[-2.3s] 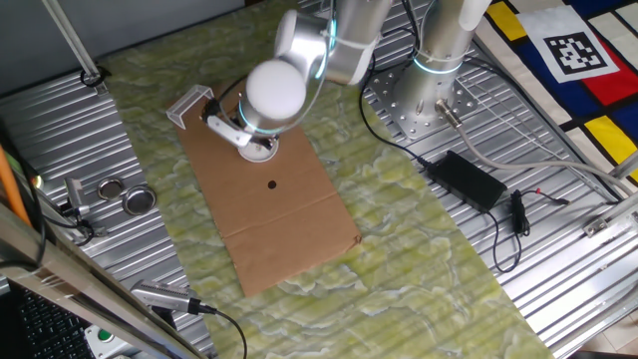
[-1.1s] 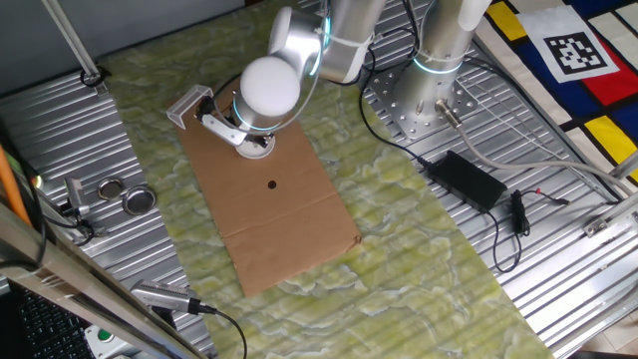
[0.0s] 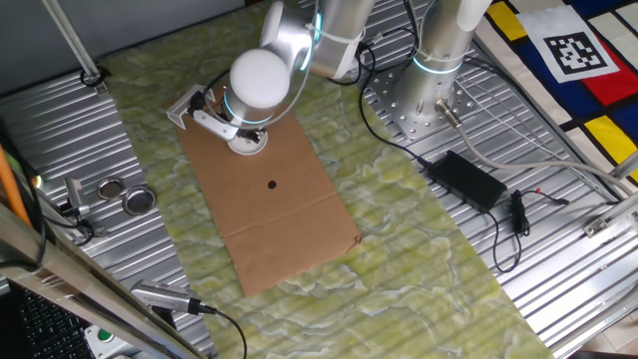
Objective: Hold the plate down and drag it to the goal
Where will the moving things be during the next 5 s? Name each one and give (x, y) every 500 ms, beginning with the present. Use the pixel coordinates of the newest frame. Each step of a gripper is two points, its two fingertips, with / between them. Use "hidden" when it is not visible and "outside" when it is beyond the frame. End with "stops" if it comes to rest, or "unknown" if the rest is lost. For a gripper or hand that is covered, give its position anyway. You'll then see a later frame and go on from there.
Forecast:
small white plate: (247, 138) (242, 135) (237, 132) (234, 131) (231, 128) (228, 126) (224, 125) (221, 123) (218, 122) (215, 121) (212, 120)
gripper: (238, 133)/(238, 133) (233, 131)/(233, 131) (227, 128)/(227, 128) (225, 126)/(225, 126) (221, 125)/(221, 125) (218, 122)/(218, 122) (214, 121)/(214, 121) (210, 121)/(210, 121) (208, 120)/(208, 120) (205, 119)/(205, 119) (203, 119)/(203, 119)

